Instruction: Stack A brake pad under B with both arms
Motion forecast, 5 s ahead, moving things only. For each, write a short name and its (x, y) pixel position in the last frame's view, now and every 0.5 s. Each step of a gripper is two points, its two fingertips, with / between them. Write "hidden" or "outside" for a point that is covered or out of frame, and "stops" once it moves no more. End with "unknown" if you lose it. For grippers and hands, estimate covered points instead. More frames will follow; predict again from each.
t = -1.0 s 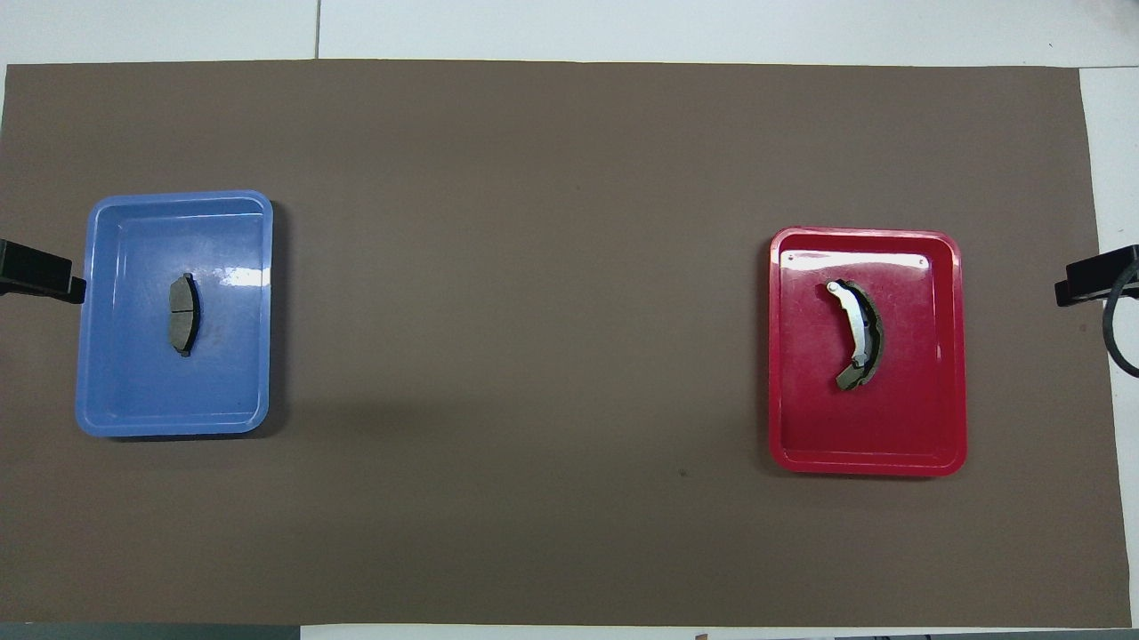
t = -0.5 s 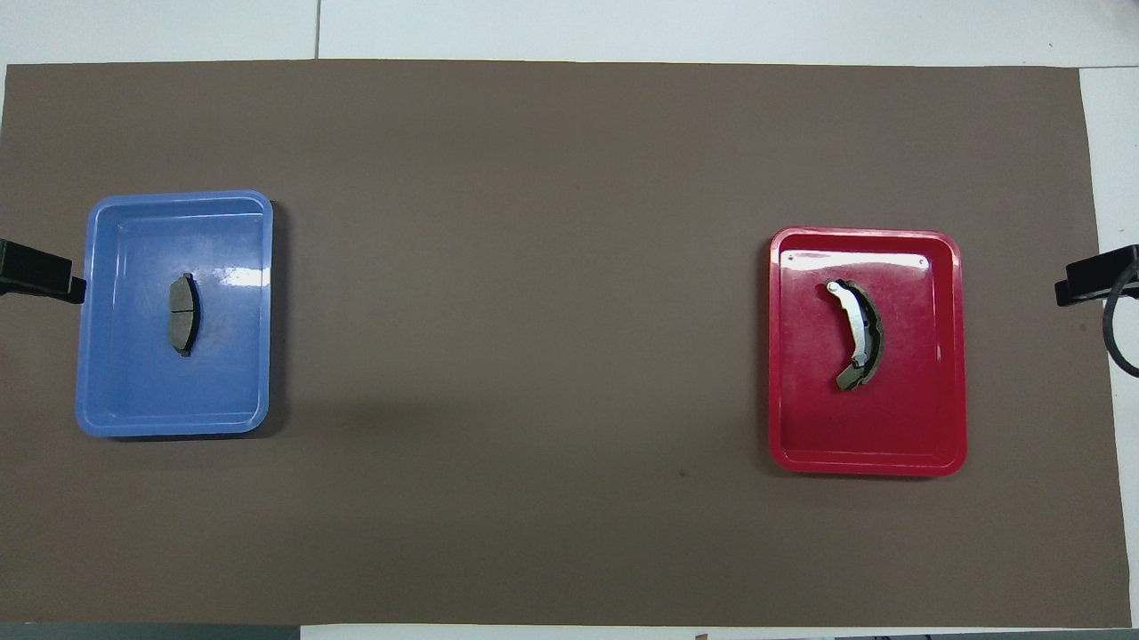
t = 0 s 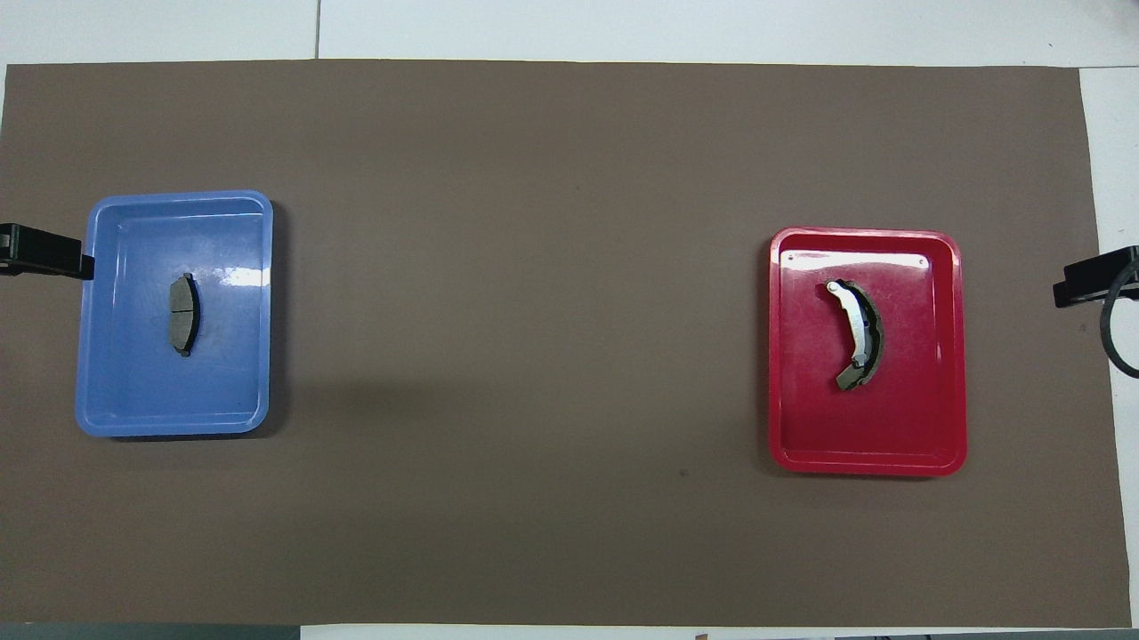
small flat grey brake pad: (183, 315) (183, 315) (183, 315) (183, 315) (183, 315) (185, 306) (259, 287) (418, 305) (513, 313) hidden (532, 325)
curved brake shoe with white rib: (858, 334) (858, 334) (858, 334) (858, 334) (858, 334) (855, 334) (854, 333) (864, 327) (933, 295) stops
robot's left gripper: (79, 266)/outside (146, 275)/(65, 279) (175, 275)/(107, 282) (200, 295)/(139, 301) (206, 316)/(150, 323) (194, 311)/(168, 313) (256, 277)/(228, 277) (432, 300)/(404, 300) (523, 305)/(497, 306) (542, 307)/(513, 307) (520, 278)/(457, 283)
robot's right gripper: outside/(1064, 296) (1070, 290)/(978, 294) (910, 310)/(841, 314) (898, 326)/(835, 327) (882, 330)/(831, 333) (876, 328)/(836, 332) (869, 329)/(841, 332) (884, 321)/(856, 324) (963, 288)/(928, 292) (967, 287)/(931, 290) (940, 276)/(904, 281)

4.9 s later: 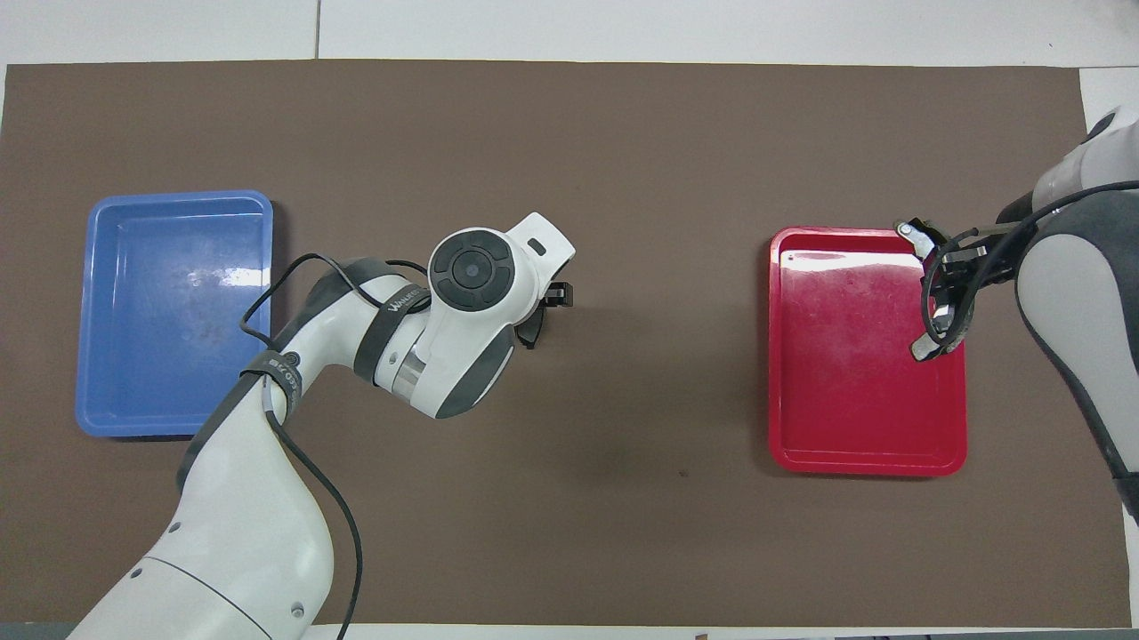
robot's left gripper: (545, 293)/(484, 295) (416, 256)/(346, 262) (246, 246)/(167, 248) (145, 239)/(52, 242) (95, 259)/outside (108, 263)/(13, 265) (104, 264)/(9, 266) (89, 264)/outside stops
robot's right gripper: (963, 283)/(928, 287) (778, 268)/(743, 271) (576, 269)/(547, 269) (565, 282)/(536, 281) (561, 300)/(533, 301) (563, 311)/(535, 312) (574, 310)/(547, 310) (569, 315)/(541, 315) (566, 322)/(539, 323) (571, 319)/(528, 320) (773, 235)/(695, 223)

